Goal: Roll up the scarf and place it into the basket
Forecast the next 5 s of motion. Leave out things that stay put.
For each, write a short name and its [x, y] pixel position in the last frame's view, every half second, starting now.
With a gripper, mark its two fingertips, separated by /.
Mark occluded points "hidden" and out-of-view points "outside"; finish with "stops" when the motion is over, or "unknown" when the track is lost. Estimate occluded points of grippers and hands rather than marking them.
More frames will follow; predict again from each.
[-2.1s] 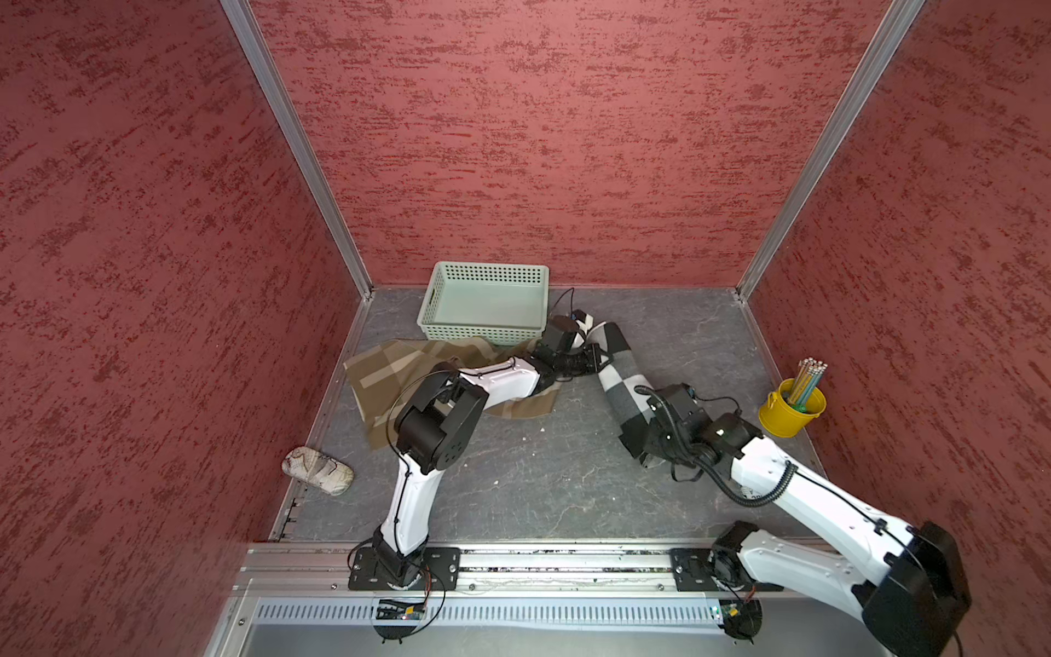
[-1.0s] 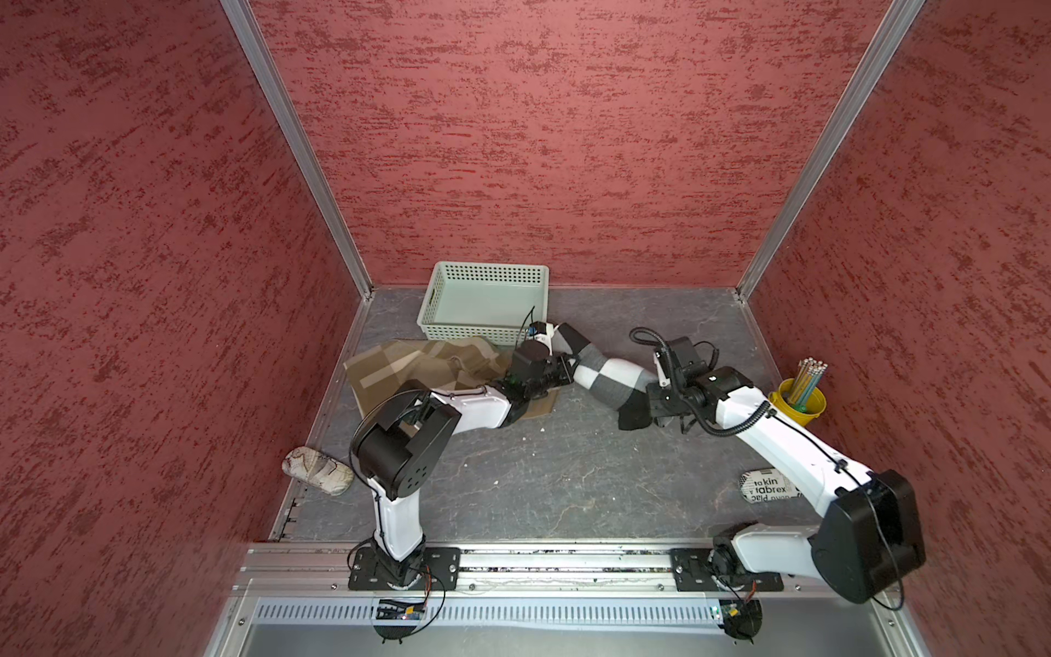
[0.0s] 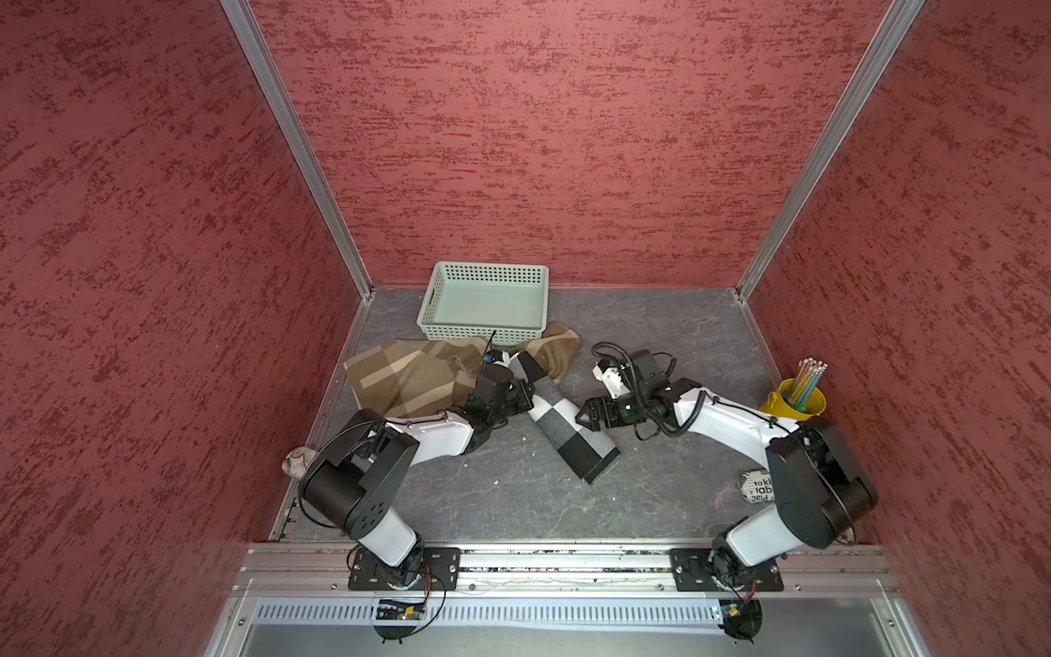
black and white checkered scarf: [563, 420] [557, 420] [550, 425] [540, 362] [510, 286] [490, 277] [488, 298] [497, 309] [501, 317] [498, 322] [501, 328]
brown plaid scarf: [452, 373] [452, 373] [452, 376] [450, 380] [461, 380] [463, 381] [467, 381] [477, 385] [484, 391] stops
pale green plastic basket: [484, 301] [484, 301] [484, 301] [484, 301] [487, 303] [488, 304] [498, 306] [505, 307] [504, 312] stops
robot's left gripper: [529, 389]/[532, 388] [527, 390]/[530, 388] [522, 392]/[524, 391] [510, 346]/[513, 345] [484, 266]/[486, 265] [464, 268]/[466, 267] [465, 294]/[467, 293] [470, 307]/[472, 306] [458, 316]/[478, 297] [451, 283]/[475, 265] [452, 298]/[478, 283]
robot's right gripper: [577, 420]/[605, 414] [550, 443]/[571, 433] [554, 445]/[557, 443] [558, 381]/[563, 379] [537, 285]/[542, 281] [514, 282]/[518, 278] [514, 312]/[517, 308] [517, 327]/[519, 323] [519, 333]/[526, 322] [518, 334]/[520, 329] [520, 342]/[531, 326]

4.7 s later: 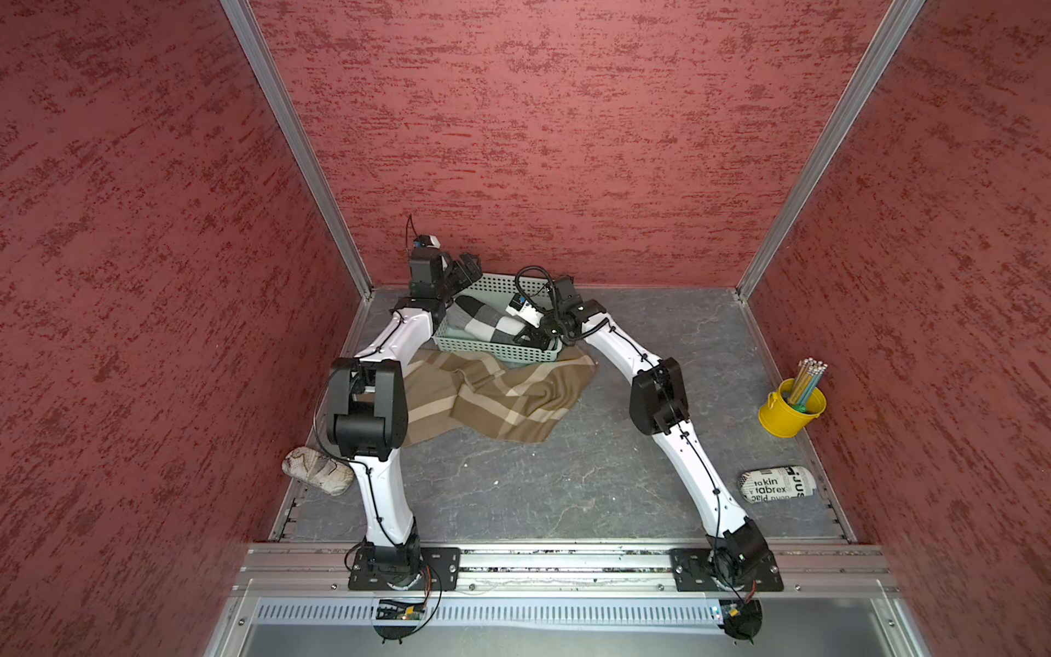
brown plaid scarf: [486, 394] [486, 399] [486, 399] [483, 399] [490, 398] [498, 397] [552, 409] [553, 409] [552, 411] [514, 408] [476, 405]
robot's left gripper: [453, 274]/[478, 259] [454, 299]/[479, 284] [477, 316]/[494, 308] [503, 370]/[517, 364] [513, 349]/[527, 343] [500, 348]/[521, 341] [433, 409]/[464, 394] [418, 439]/[447, 422] [416, 369]/[416, 368] [391, 329]/[392, 329] [385, 315]/[387, 314]
robot's right gripper: [519, 337]/[521, 332] [518, 331]/[535, 313] [546, 293]/[567, 285] [580, 403]/[606, 407] [562, 404]/[582, 410] [610, 370]/[610, 370] [649, 389]/[669, 392] [664, 386]/[685, 390] [684, 396]/[707, 405] [648, 416]/[669, 423] [572, 422]/[591, 426]

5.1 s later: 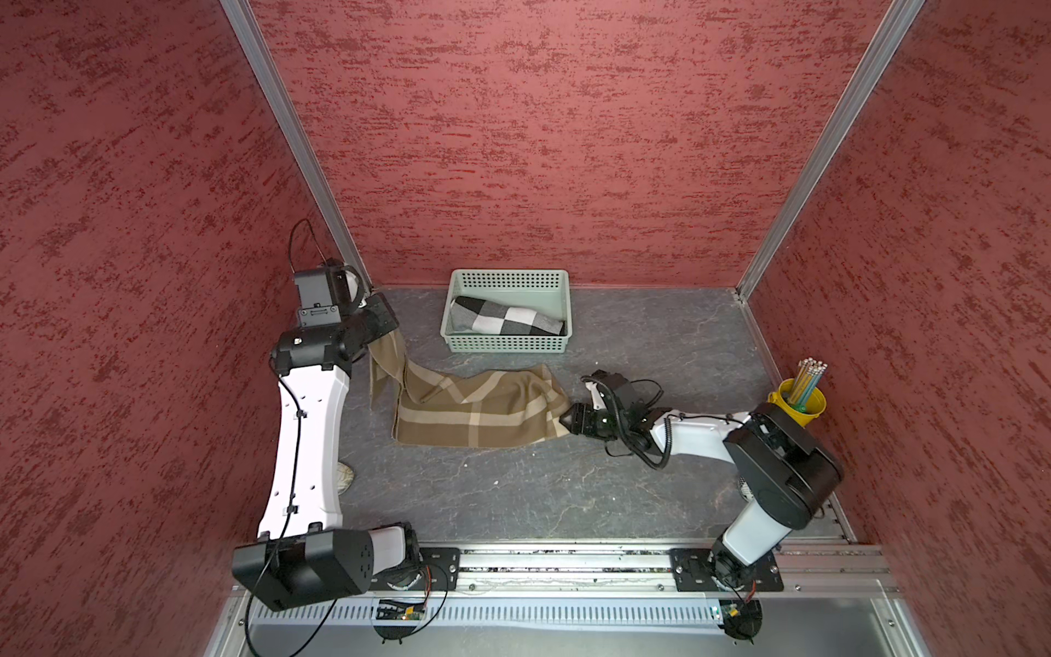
brown plaid scarf: [468, 404] [471, 386] [521, 353] [529, 373] [523, 371] [522, 350] [537, 338] [545, 371] [550, 395] [541, 402] [516, 404]
robot's left gripper: [385, 313]/[386, 312] [346, 266]/[347, 265] [362, 298]/[363, 297] [392, 328]/[393, 327] [389, 324]/[390, 324] [331, 307]/[331, 307] [335, 314]/[335, 313] [345, 329]/[345, 328] [387, 393]/[389, 390] [365, 395]/[398, 370] [422, 368]/[438, 356]
robot's right gripper: [560, 419]/[578, 424] [616, 373]/[616, 373] [682, 340]/[688, 341] [677, 375]/[702, 380] [676, 385]/[695, 392] [720, 338]/[720, 338] [765, 318]/[765, 318] [767, 349]/[767, 349] [749, 427]/[749, 427] [745, 403]/[745, 403] [612, 376]/[612, 376]

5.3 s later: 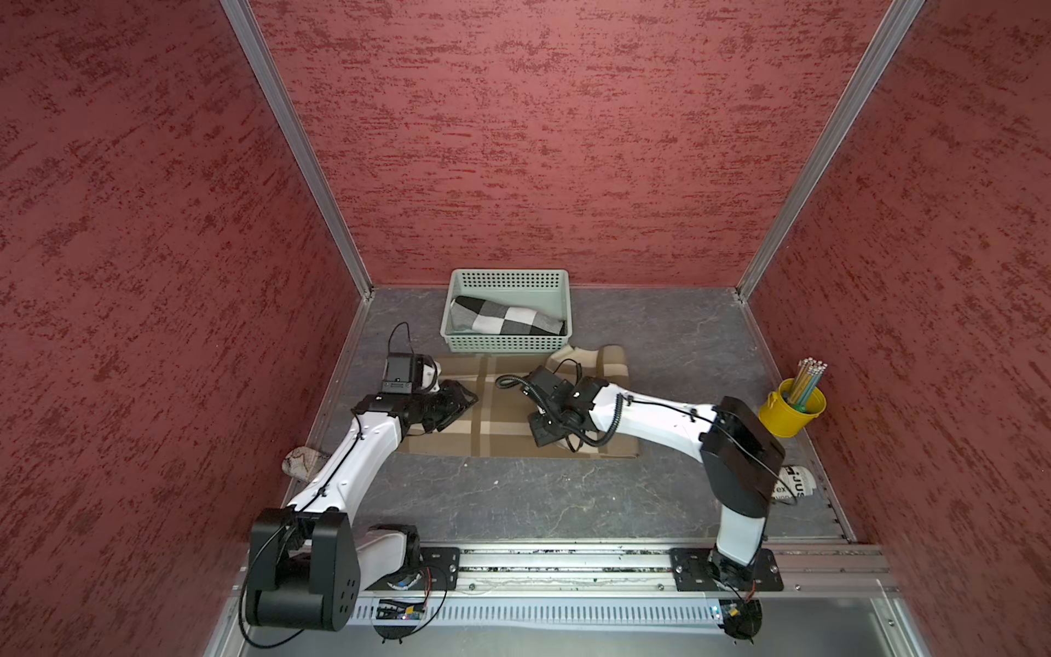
brown plaid scarf: [509, 404] [509, 406] [509, 406] [509, 406] [511, 407] [514, 409] [565, 399] [617, 419] [591, 416] [578, 419] [560, 413]
robot's left gripper: [463, 411]/[477, 399] [517, 436]/[535, 428] [531, 438]/[550, 434] [544, 442]/[545, 442] [554, 442]/[554, 442] [630, 441]/[630, 441] [729, 442]/[730, 443] [773, 463]/[774, 464] [594, 424]/[595, 424] [520, 437]/[521, 437] [494, 445]/[495, 445]
robot's right gripper: [544, 429]/[544, 429] [554, 386]/[565, 385] [548, 361]/[565, 363] [547, 352]/[566, 355] [574, 356]/[574, 356] [630, 338]/[630, 338] [737, 315]/[737, 315] [767, 320]/[767, 320] [623, 319]/[623, 319] [548, 329]/[548, 329] [518, 330]/[518, 330]

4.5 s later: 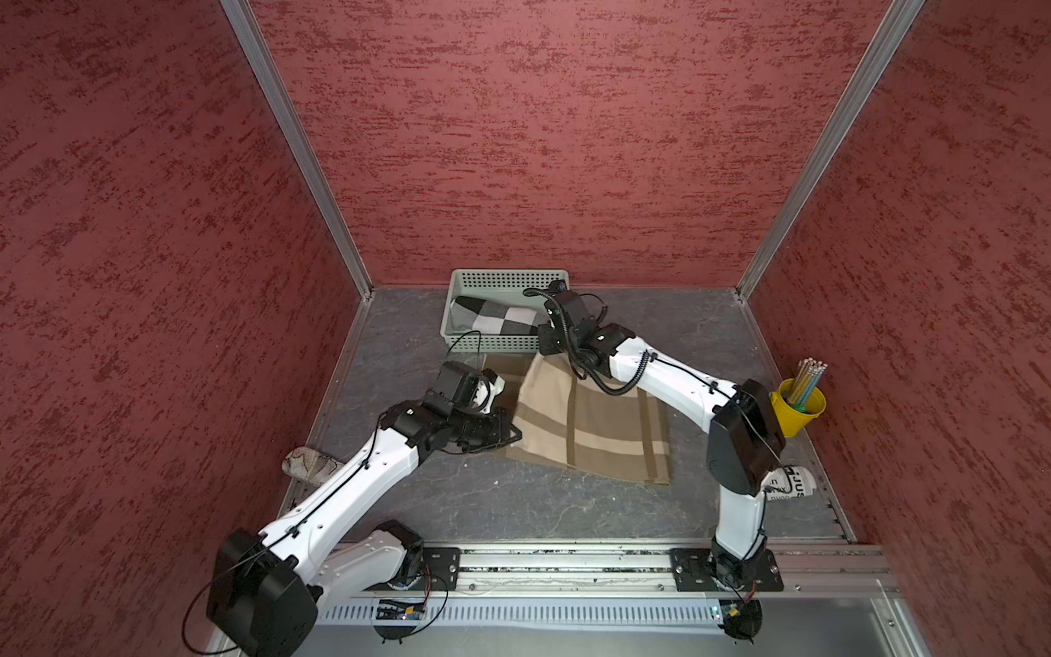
brown plaid scarf: [578, 419] [560, 413] [541, 406] [521, 407] [518, 412] [527, 418] [539, 424] [550, 430] [550, 425] [550, 424] [539, 416]
robot's left gripper: [520, 437]/[521, 437] [494, 445]/[495, 445] [488, 433]/[488, 433] [458, 448]/[459, 447] [430, 468]/[445, 451] [457, 419]/[469, 408] [470, 413]/[480, 404] [505, 417]/[516, 411] [597, 478]/[616, 500] [616, 498]/[627, 518] [596, 476]/[597, 476]
robot's right gripper: [548, 329]/[548, 329] [518, 330]/[518, 330] [498, 304]/[498, 304] [459, 344]/[460, 344] [455, 345]/[471, 338] [586, 349]/[599, 349] [603, 392]/[609, 392] [631, 425]/[651, 429] [648, 422]/[666, 429] [638, 425]/[650, 430] [632, 397]/[632, 397]

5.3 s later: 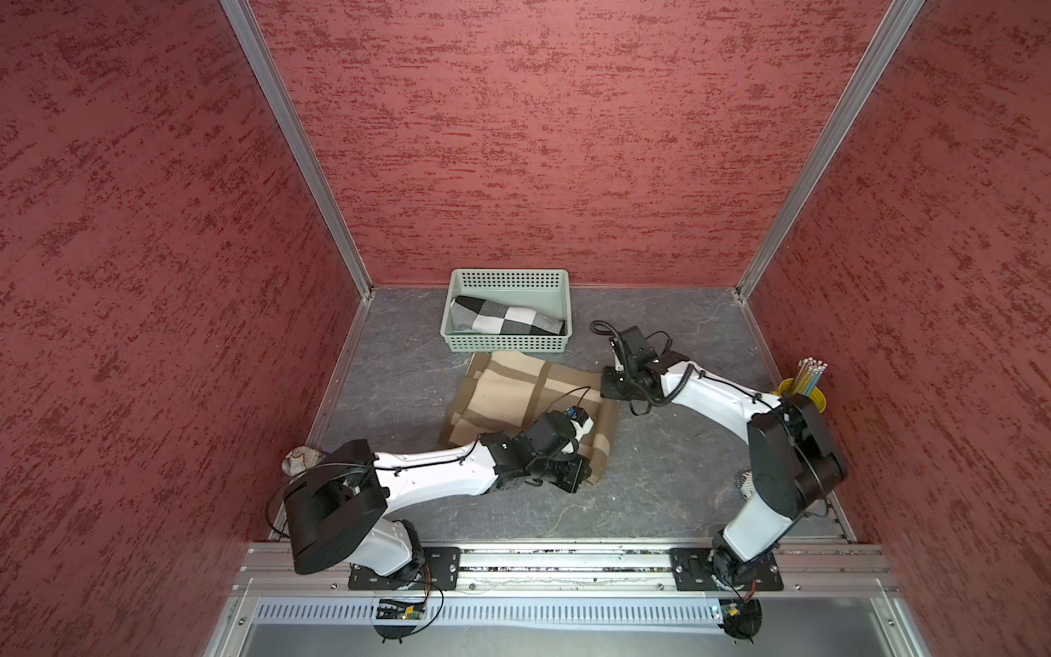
brown plaid scarf: [529, 414] [525, 416] [522, 417] [522, 417] [522, 417] [522, 412] [506, 411] [495, 409] stops
robot's left gripper: [589, 474]/[590, 474] [563, 480]/[563, 480] [563, 450]/[584, 458] [566, 464]/[571, 466] [564, 462]/[569, 464] [571, 470]/[575, 471] [538, 444]/[557, 445] [507, 442]/[532, 441] [535, 431]/[564, 438] [517, 437]/[517, 436] [512, 439]/[512, 438]
robot's right gripper: [608, 388]/[608, 388] [570, 395]/[571, 395] [561, 394]/[570, 393] [579, 377]/[591, 379] [587, 422]/[602, 430] [581, 414]/[581, 415] [563, 414]/[565, 414] [545, 407]/[556, 408] [534, 390]/[544, 392] [541, 389]/[553, 392] [537, 383]/[553, 390]

